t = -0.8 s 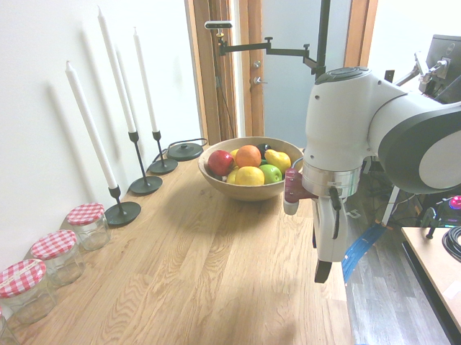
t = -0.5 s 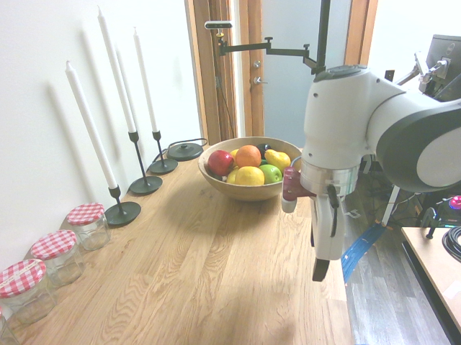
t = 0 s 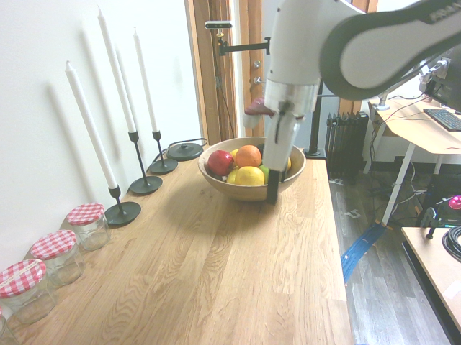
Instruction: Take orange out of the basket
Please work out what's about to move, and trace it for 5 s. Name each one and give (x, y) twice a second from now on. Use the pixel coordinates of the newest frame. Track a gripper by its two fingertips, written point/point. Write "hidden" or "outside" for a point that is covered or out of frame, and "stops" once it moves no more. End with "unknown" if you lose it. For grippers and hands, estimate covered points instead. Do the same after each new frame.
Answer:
orange: (248, 157) (248, 157) (248, 157) (249, 157) (247, 157) (239, 146) (222, 146) (215, 187) (220, 229) (221, 237) (223, 241)
gripper: (279, 180)/(271, 200) (261, 144)/(247, 155) (261, 139)/(245, 145) (257, 153)/(242, 161) (254, 157)/(240, 164) (251, 155)/(239, 161) (226, 135)/(215, 144) (223, 183)/(213, 201) (224, 225)/(215, 245) (226, 230)/(217, 251) (227, 237)/(218, 258)

